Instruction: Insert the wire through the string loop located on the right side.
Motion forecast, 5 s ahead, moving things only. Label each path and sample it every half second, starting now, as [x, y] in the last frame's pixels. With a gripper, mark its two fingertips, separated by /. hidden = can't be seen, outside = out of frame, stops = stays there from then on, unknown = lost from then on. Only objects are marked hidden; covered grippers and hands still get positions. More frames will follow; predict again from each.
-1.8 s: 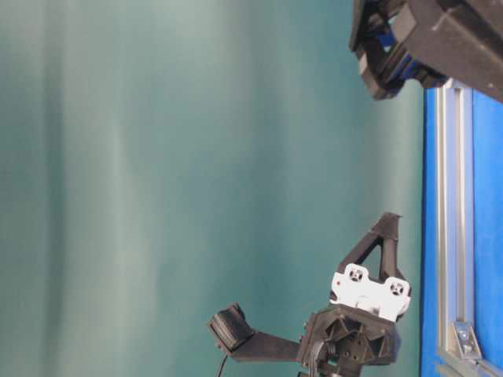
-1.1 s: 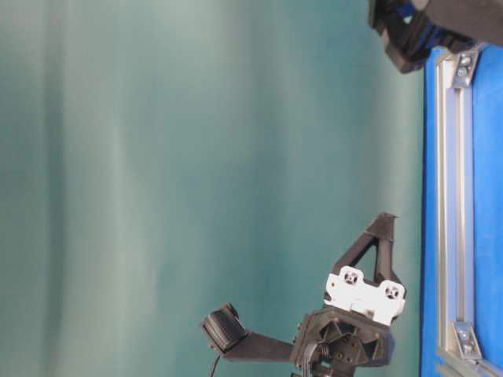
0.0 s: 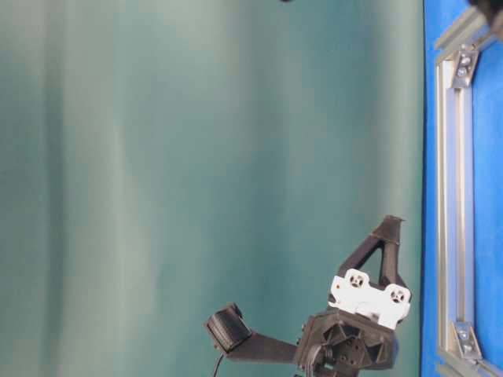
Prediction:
left gripper: [395, 218]/[394, 217] [396, 218]/[395, 217] [397, 219]/[396, 218] [398, 219]/[397, 218] [399, 219]/[398, 218] [400, 219]/[399, 218] [401, 219]/[399, 218] [402, 220]/[400, 219] stops

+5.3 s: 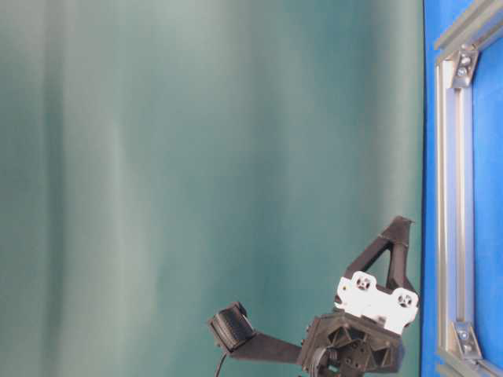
left gripper: [406, 218]/[404, 218] [406, 218]/[404, 218] [406, 218]/[404, 218] [406, 218]/[404, 218] [406, 218]/[404, 218] [406, 218]/[404, 218] [406, 218]/[404, 218] [406, 218]/[404, 217] [409, 215]/[407, 215] [448, 208]/[445, 207] [485, 199]/[482, 198]

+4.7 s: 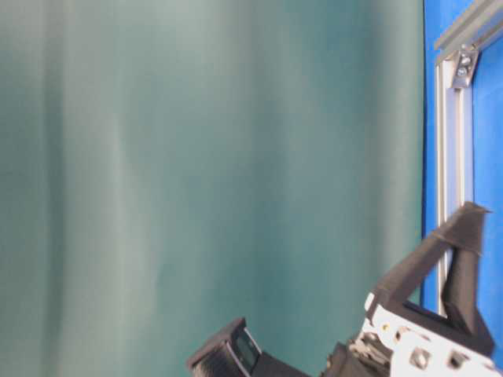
left gripper: [479, 207]/[475, 206] [489, 195]/[486, 194] [481, 99]/[477, 97] [480, 25]/[477, 24] outside outside outside outside outside outside outside

